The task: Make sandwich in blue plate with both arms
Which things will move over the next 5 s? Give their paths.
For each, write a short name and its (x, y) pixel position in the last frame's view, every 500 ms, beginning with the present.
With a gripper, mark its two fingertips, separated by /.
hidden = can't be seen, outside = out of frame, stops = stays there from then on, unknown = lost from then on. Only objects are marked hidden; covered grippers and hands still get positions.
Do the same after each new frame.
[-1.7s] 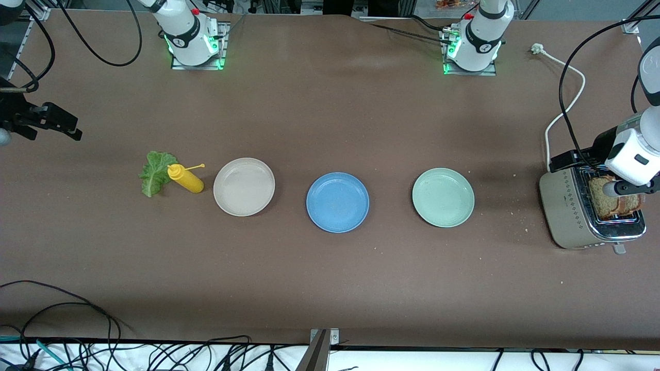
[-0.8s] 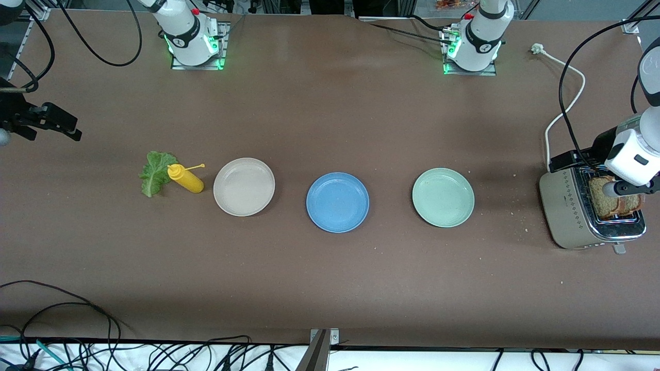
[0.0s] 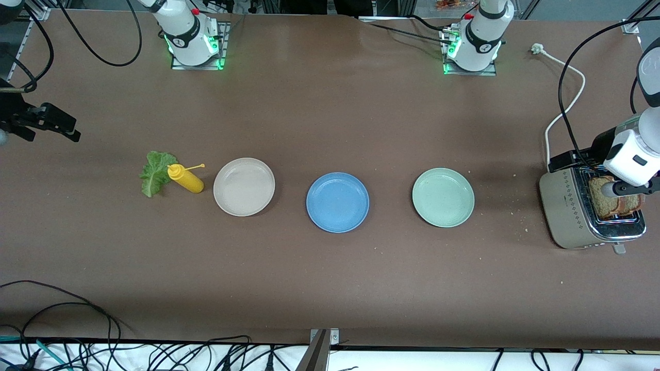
robot's right gripper: (35, 137)/(76, 138) (18, 137)/(60, 140) stops

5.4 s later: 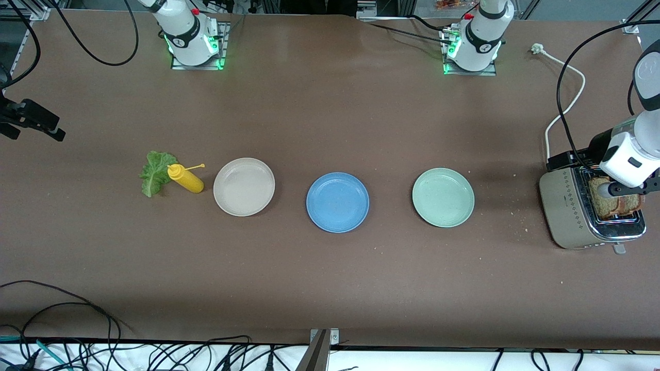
brown bread slice: (605, 197) (605, 197) (605, 197) (605, 197) (605, 197) (605, 197) (609, 196) (589, 186) (555, 172) (495, 174) (413, 188)
robot's left gripper: (550, 169)/(585, 165) (586, 172)/(623, 167) (599, 189)/(633, 184) (601, 196)/(630, 189) (593, 199)/(620, 193) (600, 198)/(611, 195) (608, 199)/(613, 198) (629, 181)/(633, 181) (598, 160)/(601, 158) (512, 169)/(514, 167) (417, 185)/(419, 183)

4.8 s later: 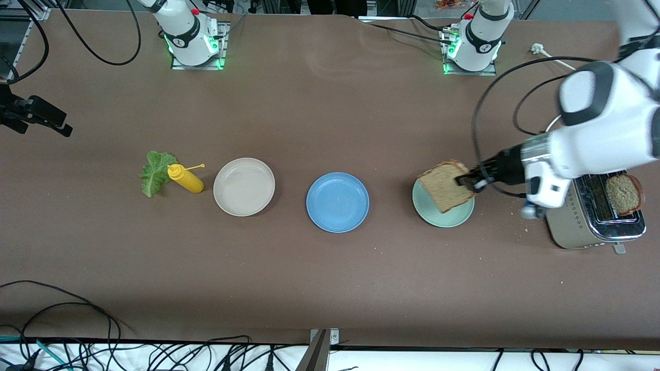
brown bread slice: (447, 185) (375, 191) (344, 197) (333, 200) (333, 204) (331, 204) (334, 202) stops
robot's left gripper: (459, 181)/(462, 179) (379, 185)/(381, 183) (348, 190)/(350, 188) (335, 194)/(337, 192) (335, 199)/(336, 196) (332, 198)/(334, 195) (332, 199)/(343, 188) (346, 189)/(363, 174) (391, 190)/(414, 173) (462, 187)/(488, 170) (513, 181)/(545, 167)
robot's right gripper: (27, 130)/(68, 133) (27, 130)/(68, 133) (27, 130)/(68, 133) (27, 130)/(68, 133) (27, 130)/(68, 133) (27, 130)/(68, 133) (28, 130)/(69, 133) (28, 130)/(69, 133) (28, 130)/(70, 132) (32, 130)/(73, 132) (59, 132)/(101, 130)

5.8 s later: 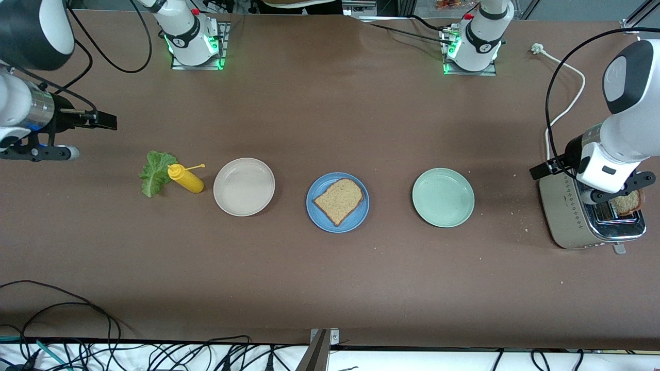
green lettuce leaf: (157, 172) (157, 172) (157, 172) (156, 170) (156, 167) (180, 163) (208, 159) (248, 165) (309, 193) (340, 207) (339, 207)
robot's right gripper: (75, 125)/(114, 126) (96, 142)/(128, 145) (114, 165)/(141, 170) (135, 177)/(156, 184) (144, 182)/(146, 182) (125, 159)/(126, 160) (151, 152)/(152, 153) (230, 177)/(231, 177) (295, 204)/(296, 205) (324, 213)/(325, 215) (322, 199)/(326, 204)

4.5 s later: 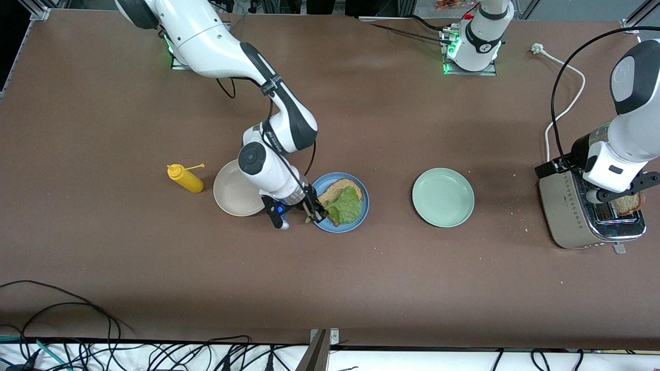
robot's left gripper: (539, 175)/(573, 163) (539, 175)/(572, 163) (544, 174)/(579, 163) (599, 171)/(635, 161) (623, 165)/(659, 157) (616, 167)/(652, 160) (616, 167)/(651, 160) (620, 165)/(656, 159) (634, 159)/outside (655, 160)/outside (655, 172)/outside
robot's right gripper: (323, 213)/(324, 215) (323, 200)/(326, 204) (301, 194)/(317, 213) (255, 186)/(281, 202) (190, 177)/(222, 184) (141, 172)/(173, 171) (127, 170)/(156, 162) (124, 174)/(153, 164) (134, 182)/(163, 170) (132, 178)/(155, 160) (139, 179)/(153, 155)

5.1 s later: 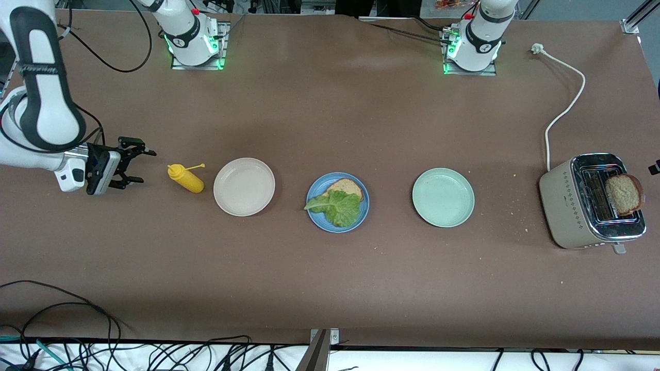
brown bread slice: (623, 195) (623, 195) (623, 195) (623, 195) (623, 195) (623, 195) (623, 195) (628, 194) (636, 190) (642, 164) (632, 143)
yellow mustard bottle: (186, 178) (186, 178) (186, 180) (191, 186) (200, 196) (208, 206) (218, 201) (236, 192) (257, 185) (241, 190) (217, 198)
robot's left gripper: (653, 173)/outside (641, 178)/outside (625, 183)/(656, 178) (621, 182)/(652, 178) (615, 184)/(643, 180) (616, 185)/(636, 181) (619, 184)/(626, 183) (621, 185)/(625, 184) (641, 176)/(644, 175) (659, 144)/outside (642, 126)/(645, 125)
robot's right gripper: (142, 179)/(154, 155) (169, 190)/(175, 164) (186, 193)/(189, 166) (190, 194)/(191, 180) (192, 201)/(193, 193) (205, 208)/(206, 205) (232, 206)/(233, 203) (249, 193)/(249, 190) (268, 192)/(267, 189) (254, 197)/(254, 193) (231, 206)/(232, 203)

